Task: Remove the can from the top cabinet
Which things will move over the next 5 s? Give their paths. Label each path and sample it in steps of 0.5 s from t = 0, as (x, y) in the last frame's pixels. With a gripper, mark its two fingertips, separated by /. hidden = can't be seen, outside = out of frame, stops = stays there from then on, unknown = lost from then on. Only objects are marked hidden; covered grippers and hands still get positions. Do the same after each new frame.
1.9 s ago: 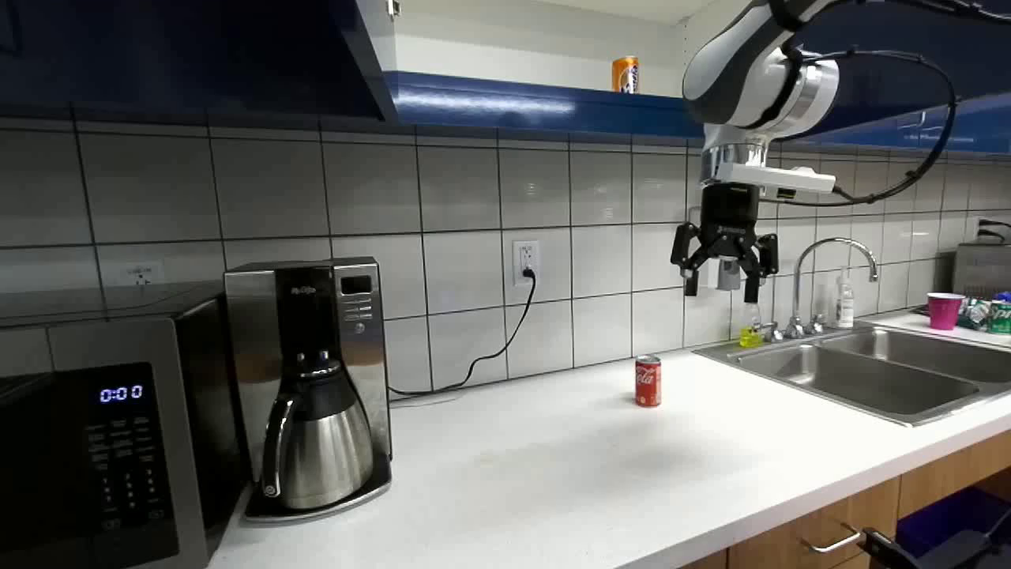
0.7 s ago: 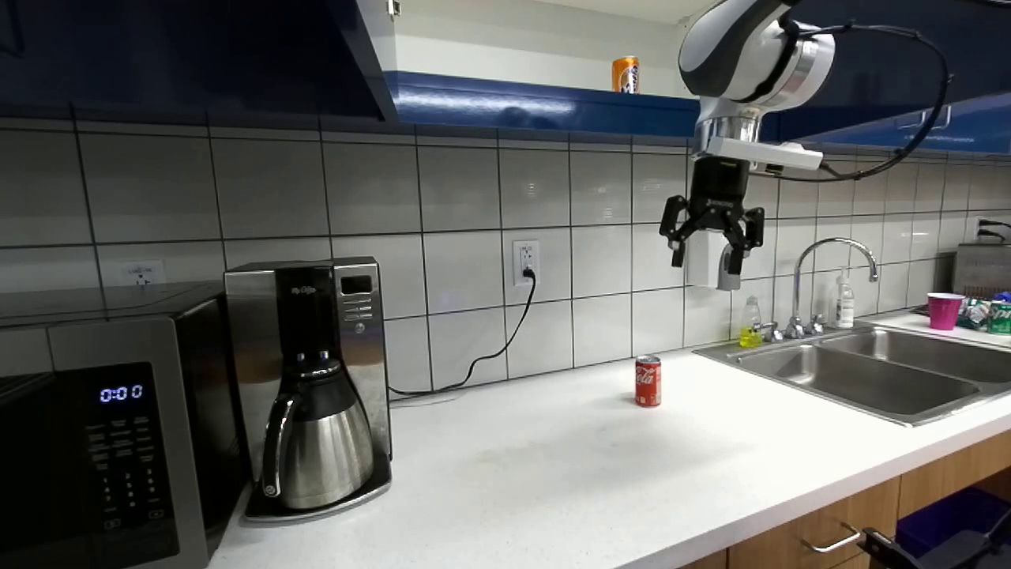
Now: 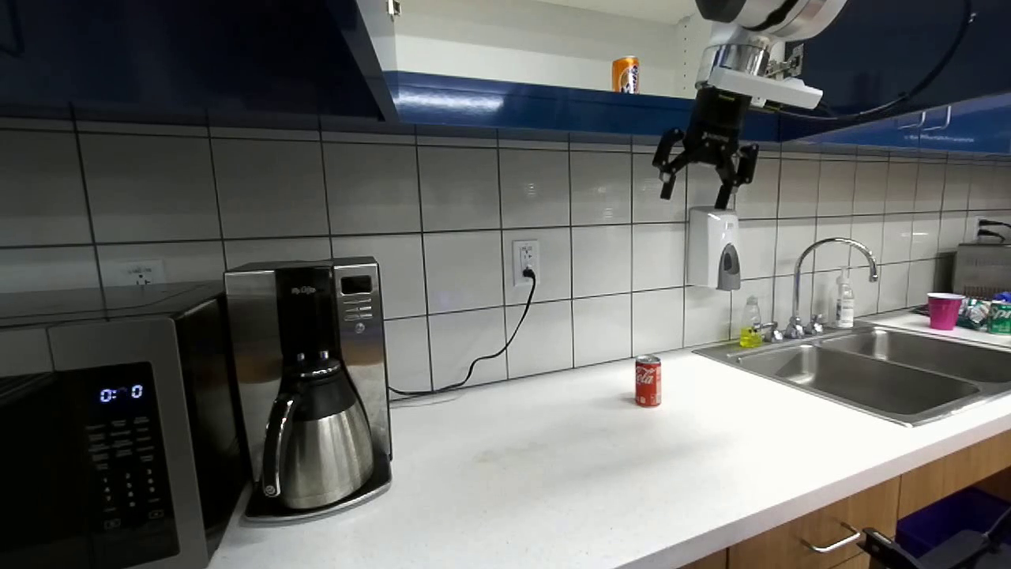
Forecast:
gripper: (717, 209)/(668, 200) (709, 166)/(661, 155) (702, 127)/(654, 114) (696, 101)/(648, 87) (690, 84)/(642, 69) (676, 84)/(631, 70) (671, 80)/(627, 66) (660, 82)/(618, 68) (650, 82)/(610, 69) (644, 86)/(604, 73) (639, 93)/(601, 80)

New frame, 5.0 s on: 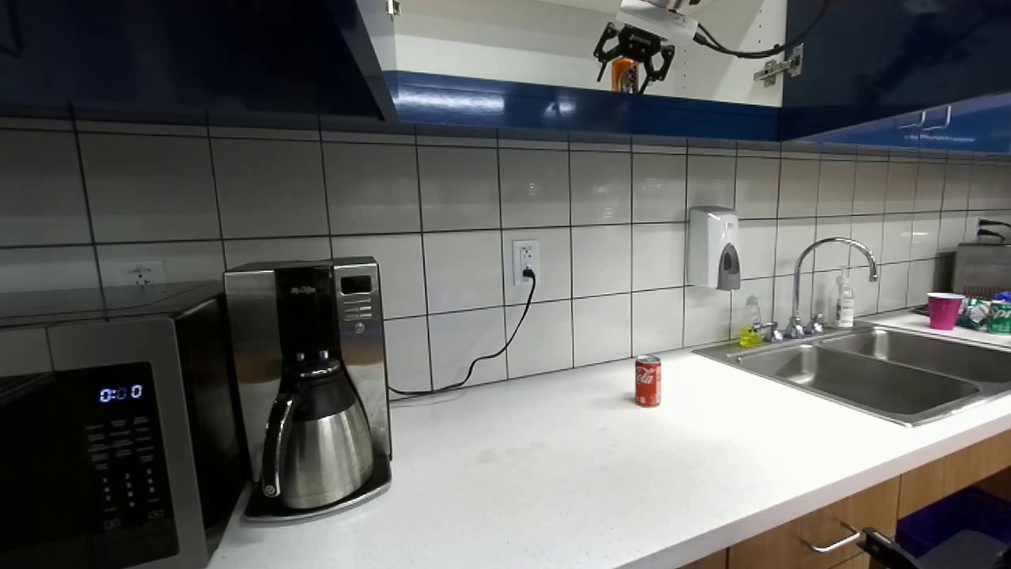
orange soda can: (626, 81) (622, 81) (621, 82) (620, 82) (620, 82) (621, 81) (620, 78) (614, 72) (616, 65) (622, 57) (629, 49)
gripper: (639, 93)/(601, 80) (636, 95)/(599, 84) (638, 93)/(600, 84) (637, 93)/(599, 84) (632, 90)/(607, 83) (632, 90)/(607, 84) (634, 87)/(608, 82) (626, 83)/(599, 77) (626, 67)/(598, 60) (634, 53)/(604, 46) (643, 52)/(612, 45)

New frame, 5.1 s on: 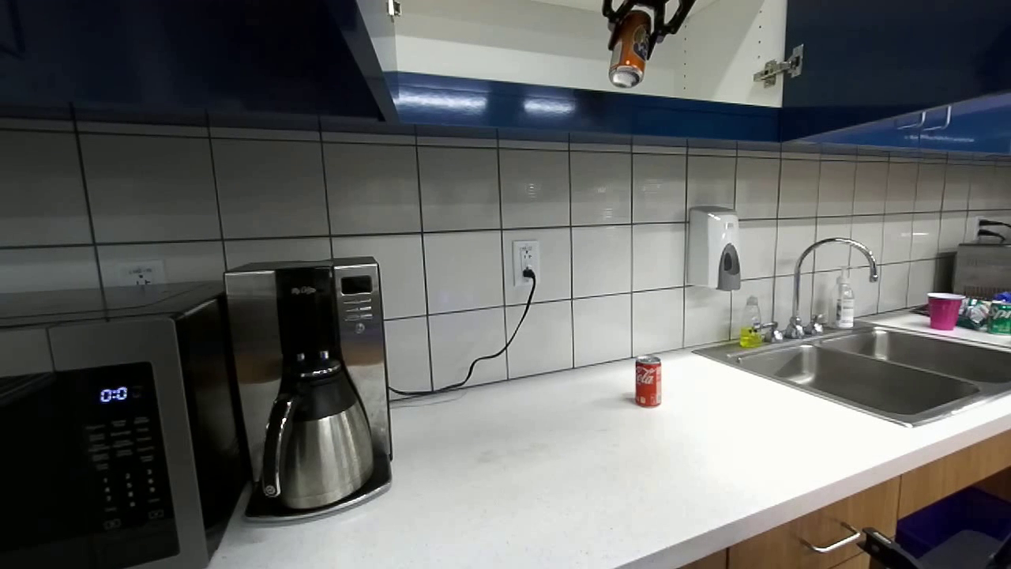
orange soda can: (630, 47) (636, 79) (644, 110) (654, 146) (660, 177) (662, 227) (662, 296) (657, 354) (649, 391) (643, 401) (639, 399)
gripper: (644, 56)/(612, 49) (648, 89)/(616, 82) (655, 119)/(623, 113) (664, 153)/(632, 148) (673, 185)/(640, 181) (672, 232)/(639, 228) (673, 301)/(641, 299) (668, 360)/(638, 359) (661, 393)/(633, 393) (652, 402)/(626, 403) (647, 397)/(621, 399)

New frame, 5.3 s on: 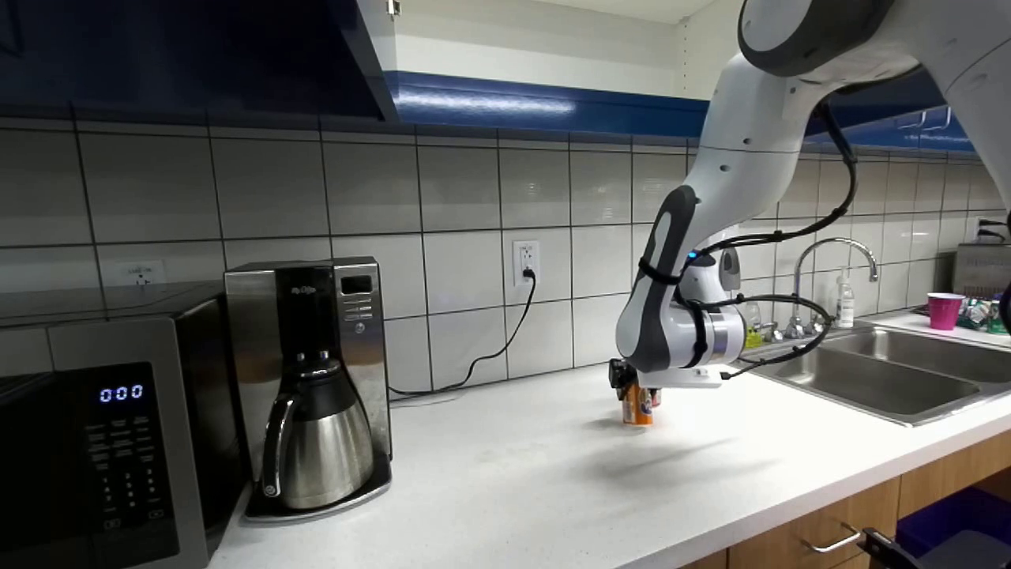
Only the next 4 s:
gripper: (647, 395)/(620, 397) (644, 391)/(618, 393) (643, 388)/(617, 389) (646, 394)/(620, 395) (653, 397)/(619, 400) (670, 406)/(630, 410) (702, 403)/(659, 406) (729, 390)/(682, 392) (743, 353)/(697, 356)

